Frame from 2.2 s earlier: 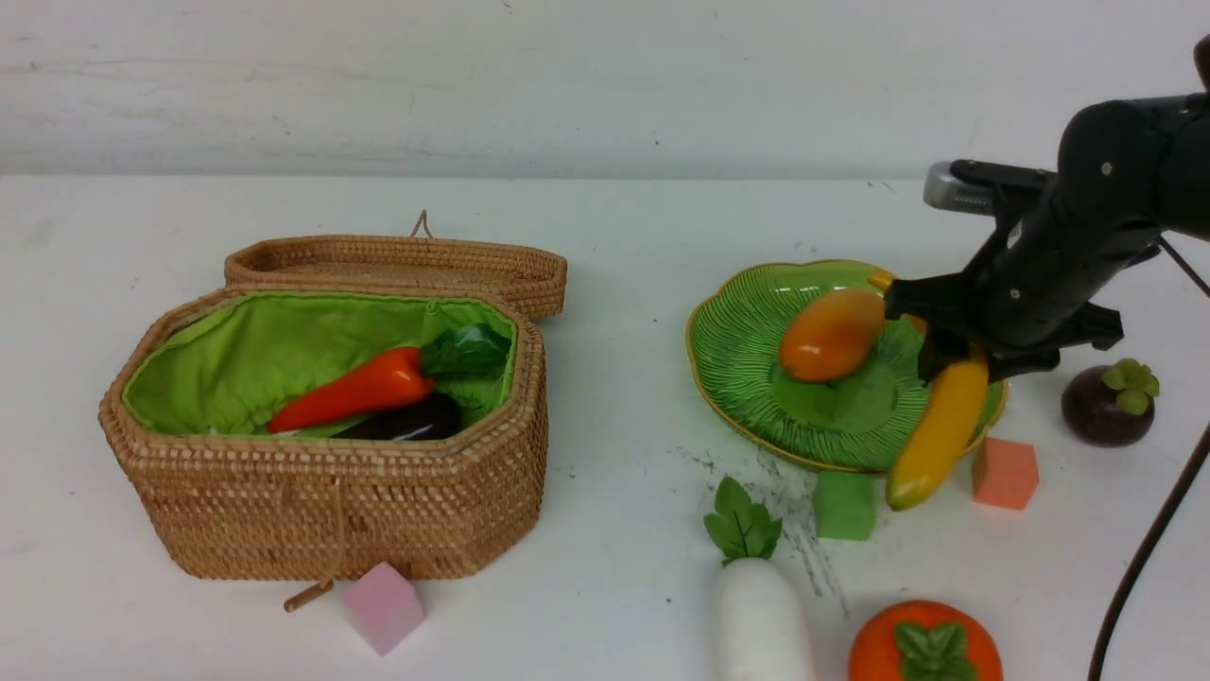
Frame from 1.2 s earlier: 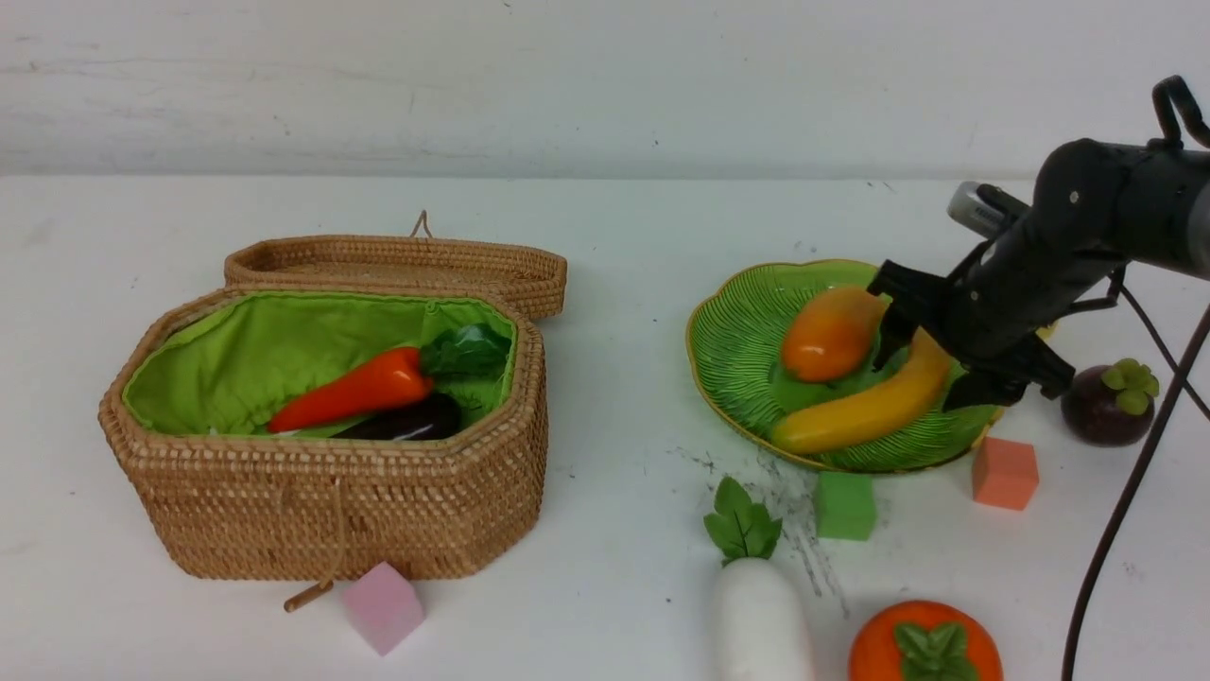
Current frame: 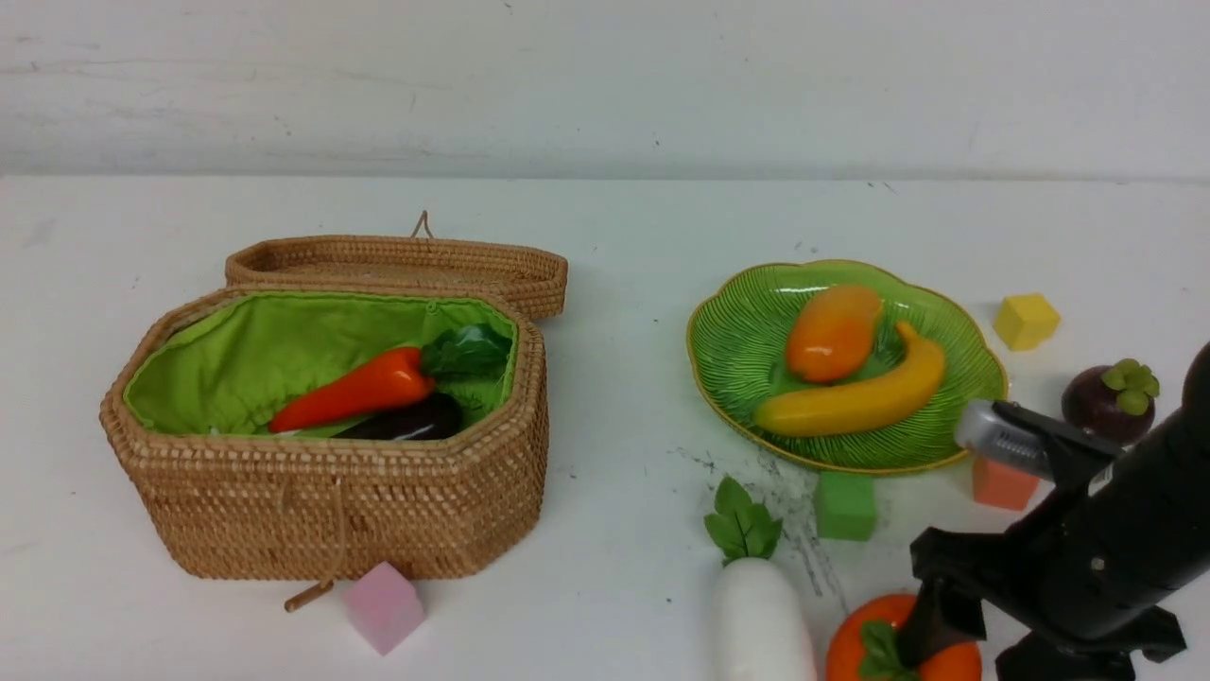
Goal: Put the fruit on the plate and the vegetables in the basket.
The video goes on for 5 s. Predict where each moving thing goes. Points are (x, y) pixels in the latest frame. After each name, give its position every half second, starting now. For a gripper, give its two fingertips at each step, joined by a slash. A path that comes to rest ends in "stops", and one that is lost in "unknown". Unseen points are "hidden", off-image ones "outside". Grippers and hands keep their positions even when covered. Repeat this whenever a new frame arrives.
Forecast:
orange persimmon: (902, 655) (890, 651) (848, 522) (784, 329) (731, 324) (722, 326) (729, 333) (736, 342) (744, 351) stops
white radish with green leaves: (760, 609) (758, 609) (757, 609) (758, 609) (758, 609) (758, 609) (758, 609) (758, 609) (758, 609) (723, 537) (665, 418)
robot's right gripper: (900, 651)/(992, 679) (883, 653)/(958, 679) (920, 589)/(989, 611) (806, 280)/(858, 308) (724, 320)/(769, 344) (722, 320)/(766, 346) (729, 298)/(785, 326) (806, 296)/(877, 314) (785, 496)/(871, 496) (719, 647)/(813, 629) (695, 619)/(772, 599)

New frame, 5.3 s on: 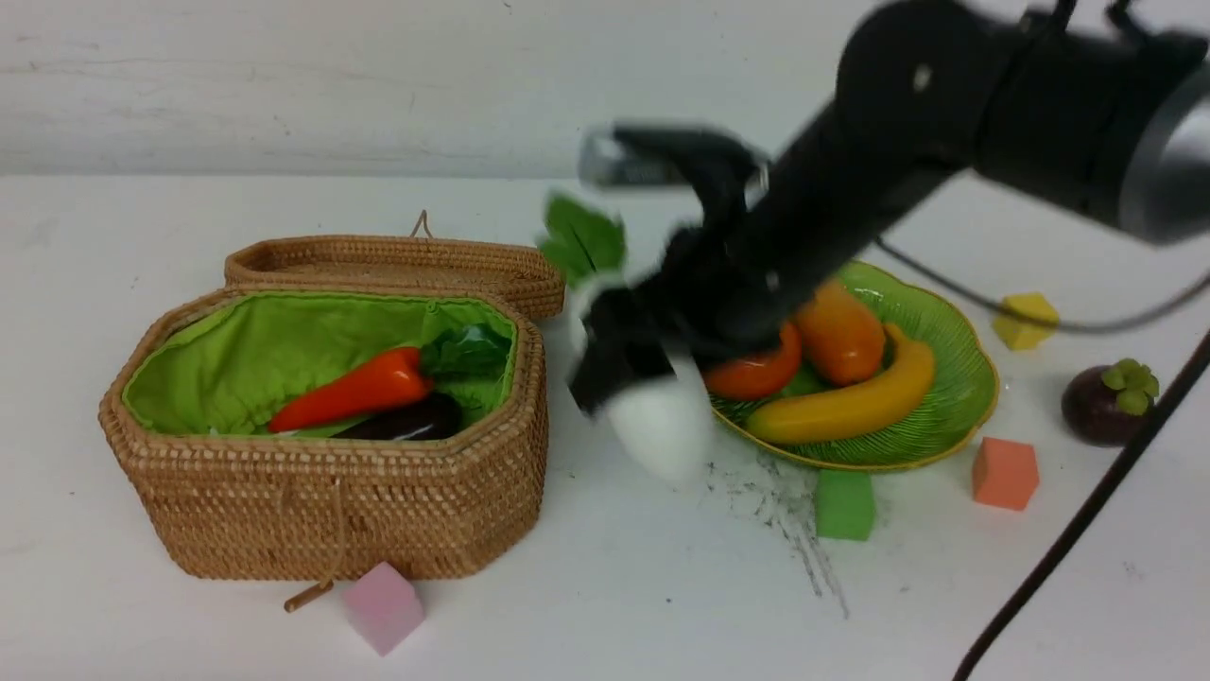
white radish with green leaves: (633, 354) (464, 310) (354, 352) (340, 454) hidden hidden hidden hidden hidden hidden hidden
dark purple mangosteen: (1110, 403) hidden hidden (1110, 403) (1110, 403) (1110, 403) (1101, 401) (1094, 397) (1092, 394) (1085, 389) (991, 354)
robot's right gripper: (571, 385)/(643, 366) (382, 269)/(444, 239) (333, 362)/(393, 310) (793, 89)/(876, 83) (1141, 381)/outside (1107, 369)/(1194, 403) (1097, 359)/(1182, 391) (1038, 418)/(1117, 437) (1050, 397)/(1137, 419) (1043, 394)/(1123, 411) (932, 296)/(1003, 304)

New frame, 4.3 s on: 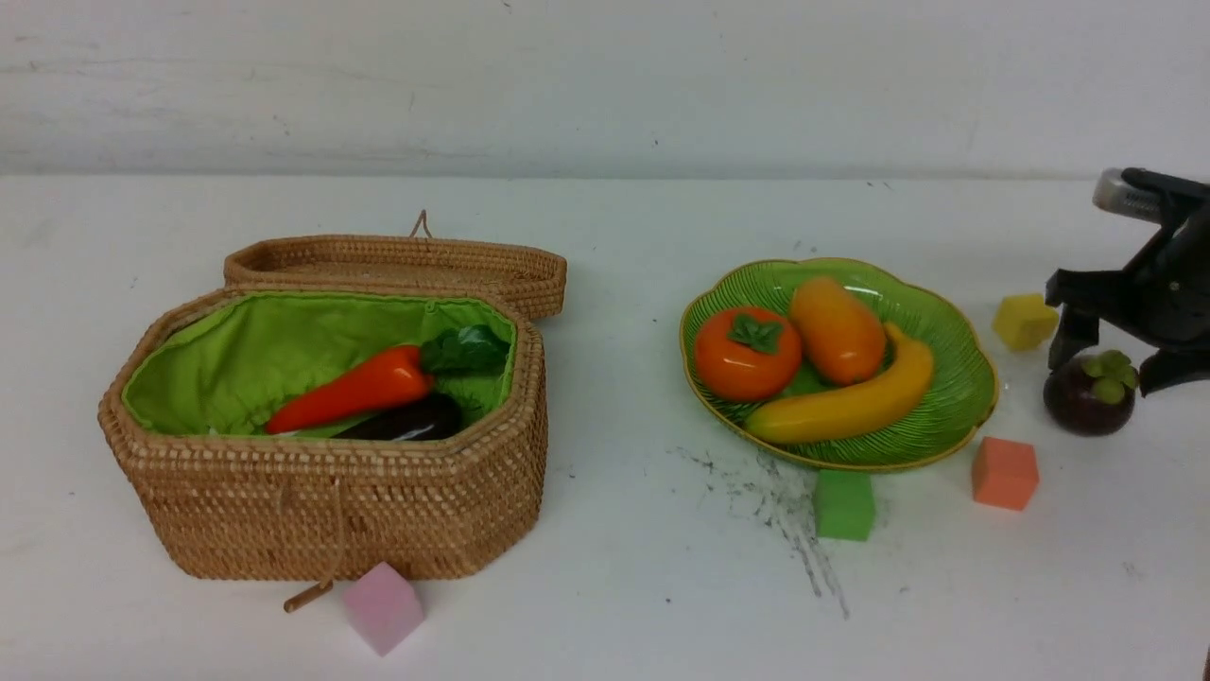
dark purple mangosteen: (1091, 392) (1050, 375) (937, 340) (954, 370) (953, 378) (951, 386) stops
robot's right gripper: (1051, 362)/(1136, 382) (1014, 356)/(1090, 374) (888, 353)/(957, 358) (909, 370)/(993, 375) (952, 284)/(1036, 288) (1107, 247)/(1191, 247) (1141, 569)/(1141, 569) outside outside outside outside

